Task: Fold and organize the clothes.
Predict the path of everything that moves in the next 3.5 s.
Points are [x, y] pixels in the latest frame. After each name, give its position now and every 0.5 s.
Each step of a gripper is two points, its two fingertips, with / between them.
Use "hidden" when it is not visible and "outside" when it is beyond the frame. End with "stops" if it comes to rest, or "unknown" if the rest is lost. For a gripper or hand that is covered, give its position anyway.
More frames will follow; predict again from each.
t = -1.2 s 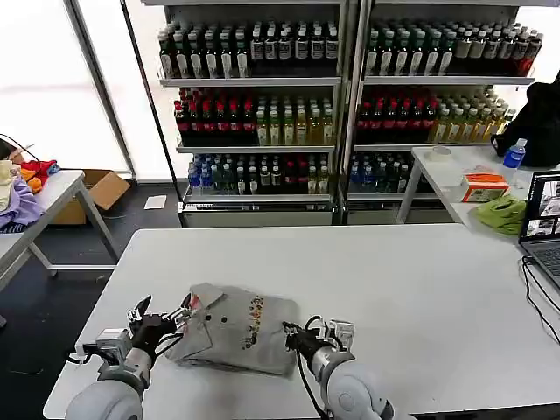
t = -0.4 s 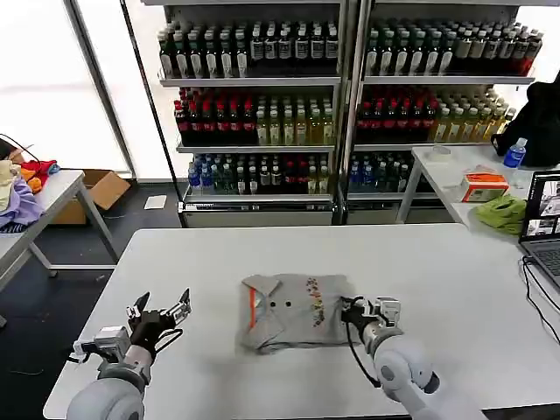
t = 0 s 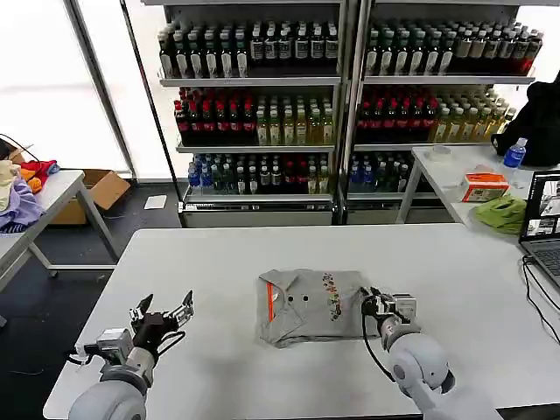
robot's left gripper: [156, 292]/[189, 289] [161, 295]/[193, 292] [161, 299]/[193, 296] [157, 304]/[190, 300] [158, 305]/[191, 300] [155, 292]/[189, 288] [152, 283]/[187, 280] [144, 279]/[179, 276]
robot's right gripper: [353, 288]/[381, 286] [347, 281]/[377, 277] [337, 291]/[366, 287] [336, 289]/[364, 287] [340, 290]/[367, 290] [364, 268]/[394, 267] [405, 261]/[439, 263] [420, 261]/[457, 260]

